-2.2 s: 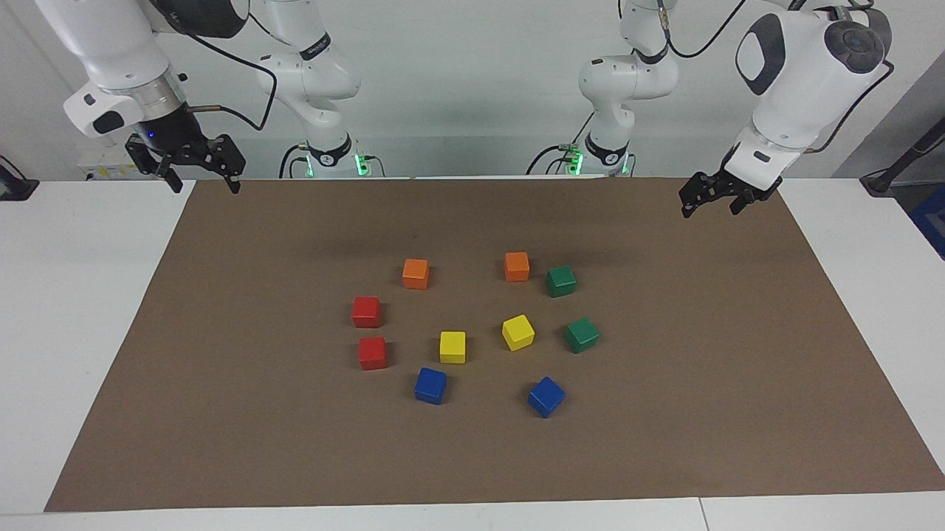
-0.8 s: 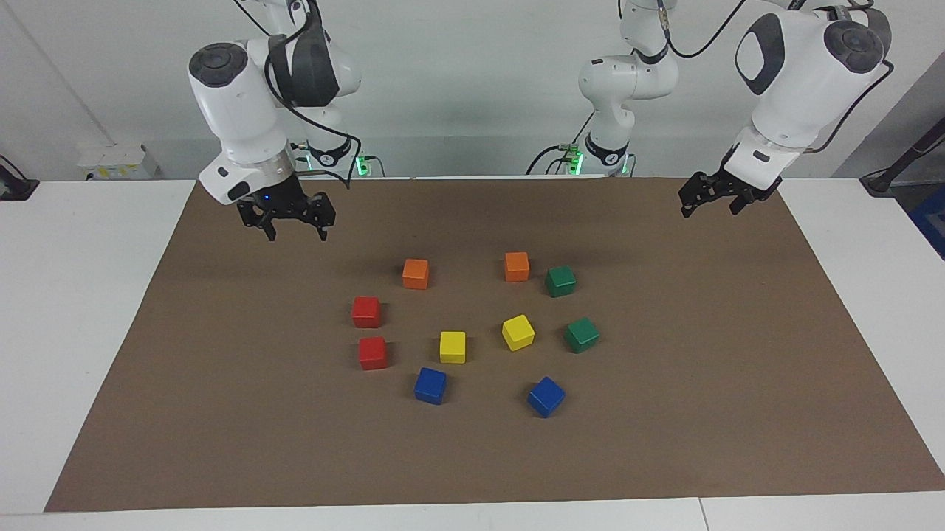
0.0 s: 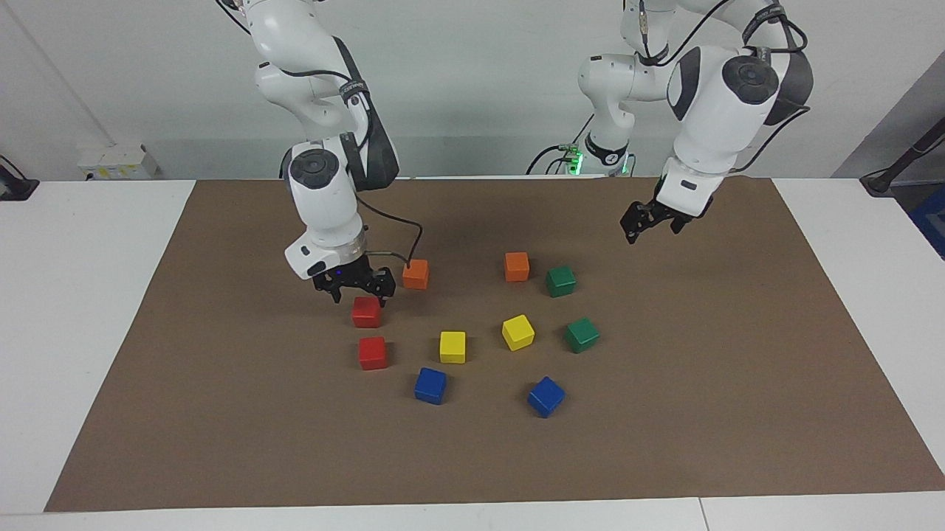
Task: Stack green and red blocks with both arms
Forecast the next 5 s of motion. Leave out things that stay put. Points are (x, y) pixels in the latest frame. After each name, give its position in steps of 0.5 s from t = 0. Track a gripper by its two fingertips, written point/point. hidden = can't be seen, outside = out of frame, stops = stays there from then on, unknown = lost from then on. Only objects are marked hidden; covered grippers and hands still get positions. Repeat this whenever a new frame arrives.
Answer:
red block: (366, 311) (366, 311) (366, 311) (366, 311) (365, 313) (338, 311) (283, 310) (255, 314) (252, 321) stops
green block: (561, 280) (561, 280) (561, 280) (561, 280) (561, 280) (561, 280) (561, 280) (597, 283) (652, 289) (694, 297) (702, 310)
robot's left gripper: (632, 241)/(673, 231) (592, 258)/(630, 247) (570, 269)/(605, 258) (546, 271)/(579, 259) (545, 278)/(577, 266) (541, 289)/(573, 277) (545, 291)/(571, 280) (567, 288)/(587, 280) (662, 293)/(686, 292) (687, 302)/(711, 302) (689, 313)/(712, 312)
robot's right gripper: (339, 301)/(381, 305) (341, 305)/(381, 309) (343, 308)/(382, 312) (345, 311)/(383, 315) (349, 313)/(380, 316) (341, 312)/(365, 313) (270, 314)/(296, 312) (240, 315)/(265, 313) (244, 325)/(269, 323) stops

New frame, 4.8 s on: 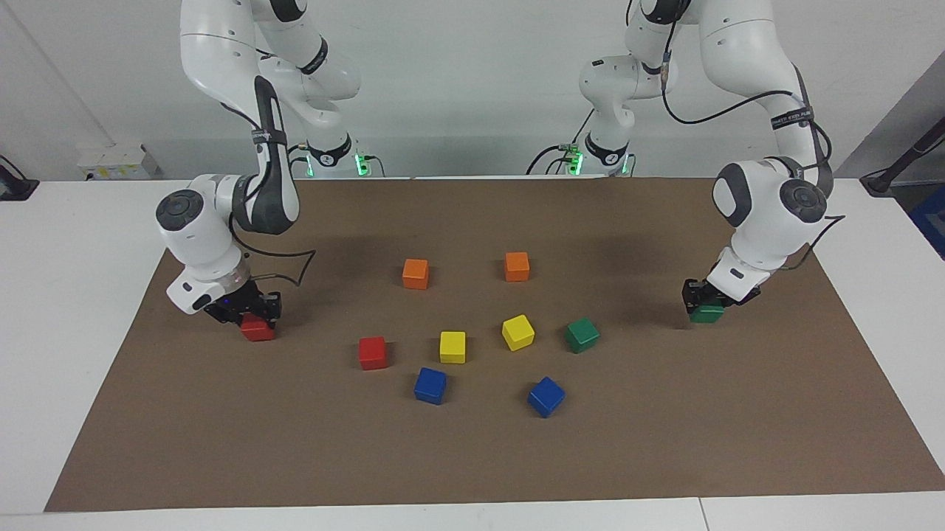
red block: (372, 353) (372, 353) (372, 353) (372, 353) (372, 353) (372, 353) (372, 353) (372, 353) (372, 353) (371, 353) (349, 344)
green block: (582, 335) (582, 335) (582, 335) (582, 335) (582, 335) (582, 335) (582, 335) (582, 335) (584, 334) (615, 321) (683, 306)
robot's left gripper: (692, 309)/(715, 309) (686, 312)/(708, 312) (685, 313)/(707, 311) (682, 315)/(704, 313) (688, 317)/(726, 312) (613, 326)/(648, 311) (577, 338)/(609, 320) (572, 344)/(604, 326) (574, 349)/(602, 332) (593, 337)/(613, 326) (687, 313)/(712, 311)
robot's right gripper: (246, 328)/(271, 326) (247, 327)/(271, 326) (247, 328)/(271, 326) (235, 323)/(277, 320) (278, 296)/(325, 294) (328, 319)/(374, 317) (338, 333)/(383, 331) (345, 342)/(389, 341) (351, 352)/(394, 352) (352, 354)/(392, 353) (352, 350)/(376, 350)

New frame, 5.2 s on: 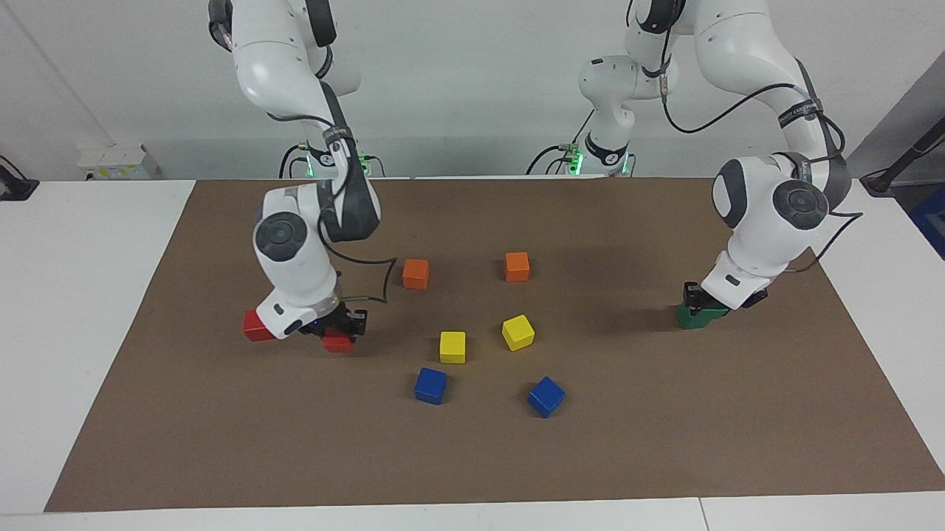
red block: (337, 338) (268, 300) (245, 297) (241, 307) (243, 312) stops
robot's left gripper: (696, 311)/(721, 310) (701, 312)/(725, 311) (696, 314)/(720, 313) (698, 314)/(721, 312) (692, 315)/(723, 313) (691, 312)/(731, 310) (716, 273)/(760, 271) (721, 223)/(767, 220) (718, 202)/(765, 201) (714, 200)/(762, 199) (708, 212)/(755, 212)
robot's right gripper: (326, 338)/(351, 338) (252, 291)/(280, 289) (232, 299)/(258, 297) (233, 308)/(259, 306) (233, 313)/(259, 312) stops

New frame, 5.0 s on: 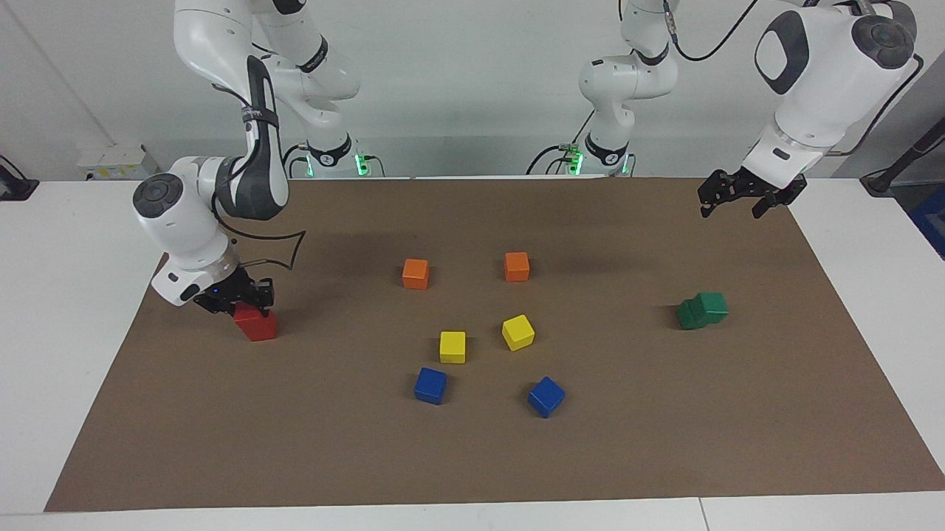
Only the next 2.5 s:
robot's right gripper: (239, 317)/(264, 314) (239, 316)/(267, 312) (231, 314)/(275, 309) (218, 285)/(267, 279) (197, 204)/(252, 199) (186, 178)/(241, 174)

